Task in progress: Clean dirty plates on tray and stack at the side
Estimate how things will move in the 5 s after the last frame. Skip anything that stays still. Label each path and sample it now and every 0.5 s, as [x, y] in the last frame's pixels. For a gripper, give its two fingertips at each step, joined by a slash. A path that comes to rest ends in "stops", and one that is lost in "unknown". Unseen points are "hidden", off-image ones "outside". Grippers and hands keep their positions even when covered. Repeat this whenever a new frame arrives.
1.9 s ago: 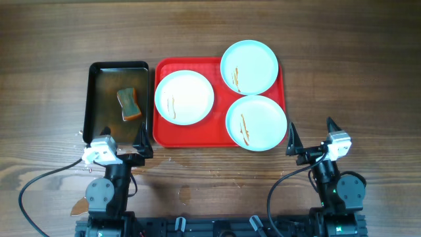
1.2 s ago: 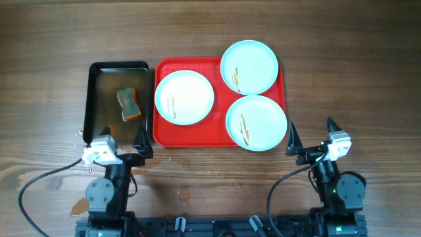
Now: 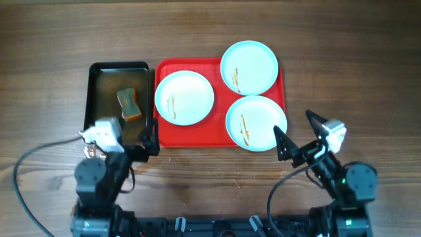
green and orange sponge: [129, 104] [129, 104] [129, 104] [129, 104] [129, 104] [130, 103] [130, 97] [132, 98] [161, 98] [173, 98] [176, 102]
robot's left gripper: [123, 118]/[154, 117] [124, 83]/[157, 74] [107, 95]/[135, 78] [105, 95]/[133, 78] [117, 104]/[134, 94] [125, 106]/[131, 103] [130, 100]/[130, 100] [129, 96]/[129, 96] [164, 90]/[164, 90] [181, 102]/[181, 102] [181, 101]/[182, 101]
robot's right gripper: [275, 126]/[305, 110] [235, 81]/[260, 74] [205, 92]/[225, 93] [207, 96]/[215, 96] [211, 97]/[211, 97] stops

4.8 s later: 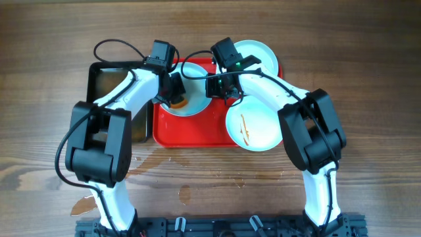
light blue plate: [185, 90] [185, 101] [185, 104] [184, 103] [185, 104] [183, 100] [188, 84] [200, 64] [222, 80] [305, 82] [315, 91]
green and orange sponge: [177, 98] [174, 108] [176, 108] [178, 107] [178, 110] [165, 90] [147, 84] [136, 85] [136, 85] [136, 85] [145, 85]
robot's left gripper: [174, 95]/[174, 95] [181, 85]/[181, 85] [181, 111]/[181, 111] [166, 99]/[166, 99] [188, 104]/[188, 104] [158, 90]/[158, 90] [134, 80]/[135, 80] [131, 79]/[132, 79] [132, 79]/[132, 79] [132, 79]/[132, 79] [135, 79]/[135, 79]
robot's right gripper: [211, 93]/[211, 94] [210, 99]/[211, 99] [210, 101]/[210, 101] [210, 100]/[210, 100] [210, 101]/[211, 101] [208, 102]/[208, 102] [223, 88]/[223, 88] [228, 67]/[228, 67] [246, 73]/[246, 73] [354, 91]/[354, 91] [325, 103]/[335, 109]

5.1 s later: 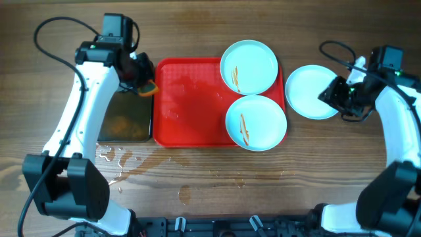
light blue plate: [256, 123] [233, 117] [210, 110] [187, 103] stops
green and orange sponge: [147, 85] [148, 85] [150, 85] [151, 86] [159, 91] [166, 95] [179, 102] [184, 102] [183, 109] [178, 104] [183, 108]
robot's left gripper: [144, 79]/[144, 79] [148, 80]/[148, 80] [148, 80]/[148, 80] [148, 80]/[148, 80] [148, 80]/[148, 80] [165, 90]/[165, 90] [186, 107]/[186, 107] [177, 106]/[177, 106] [166, 107]/[166, 107] [187, 96]/[187, 96] [194, 100]/[194, 100]
robot's right gripper: [319, 98]/[328, 103] [285, 132]/[290, 134] [250, 132]/[250, 132] [221, 101]/[229, 103] [211, 102]/[219, 102] [216, 106]/[216, 106] stops

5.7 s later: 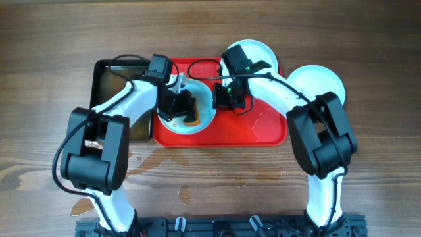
light blue plate: [187, 107] [187, 106] [188, 111] [184, 109] [224, 80] [222, 66] [196, 96] [194, 101] [194, 101] [193, 101] [193, 105]
green and orange sponge: [190, 113] [176, 103] [174, 113] [163, 80] [156, 70] [156, 70] [173, 97] [185, 109] [182, 95] [172, 105] [185, 116]
robot's left gripper: [193, 112]/[193, 112] [166, 110]/[167, 110] [172, 112]/[172, 112] [163, 78]/[163, 78] [153, 66]/[153, 66] [153, 66]/[153, 66] [167, 95]/[167, 95] [183, 111]/[183, 111] [171, 93]/[171, 93] [169, 102]/[169, 101] [185, 117]/[185, 117]
robot's right gripper: [214, 107]/[214, 107] [212, 107]/[213, 107] [214, 106]/[214, 106] [211, 109]/[211, 109] [254, 79]/[254, 79] [251, 75]/[251, 75] [225, 101]/[226, 101] [222, 103]/[222, 103] stops

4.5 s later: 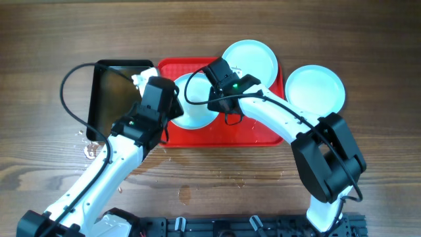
light blue plate: [193, 101] [193, 105] [191, 101] [188, 95] [187, 95] [187, 96] [187, 99] [187, 102] [187, 101] stops
green and orange sponge: [171, 105] [184, 116] [184, 114] [180, 107] [179, 105] [179, 102] [178, 99] [183, 110] [177, 108] [170, 102] [169, 98]
robot's left gripper: [168, 98]/[168, 98] [185, 115]/[185, 115] [178, 109]/[178, 109] [172, 102]/[172, 102] [173, 102]/[173, 102] [171, 104]/[171, 104] [167, 76]/[168, 76] [179, 111]/[179, 111] [176, 101]/[176, 101] [174, 110]/[174, 110] [189, 98]/[189, 98]
robot's right gripper: [221, 103]/[221, 103] [221, 103]/[221, 104] [220, 104]/[221, 104] [207, 90]/[216, 92] [211, 93]/[211, 93] [212, 109]/[213, 109] stops

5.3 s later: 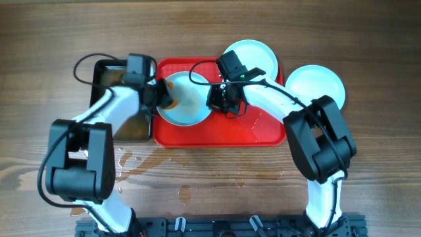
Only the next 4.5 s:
light blue plate: [185, 99] [184, 93] [192, 97] [218, 73] [230, 62] [249, 73] [308, 80] [320, 84] [318, 87] [316, 91]
green and orange sponge: [168, 95] [157, 81] [147, 81] [146, 82] [146, 82] [146, 82] [148, 82] [150, 81] stops
robot's left gripper: [165, 96]/[165, 96] [162, 75]/[162, 75] [142, 80]/[143, 80] [141, 79]/[141, 79] [143, 82]/[143, 81] [143, 81]/[143, 81] [143, 81]/[143, 81] [149, 79]/[149, 79] stops
robot's right gripper: [211, 108]/[211, 108] [203, 98]/[211, 101] [213, 102]/[214, 102] [263, 77]/[263, 77] [255, 71]/[255, 71] [271, 75]/[272, 75] [350, 88]/[351, 88] [332, 98]/[338, 103] [283, 64]/[297, 70] [261, 88]/[271, 91]

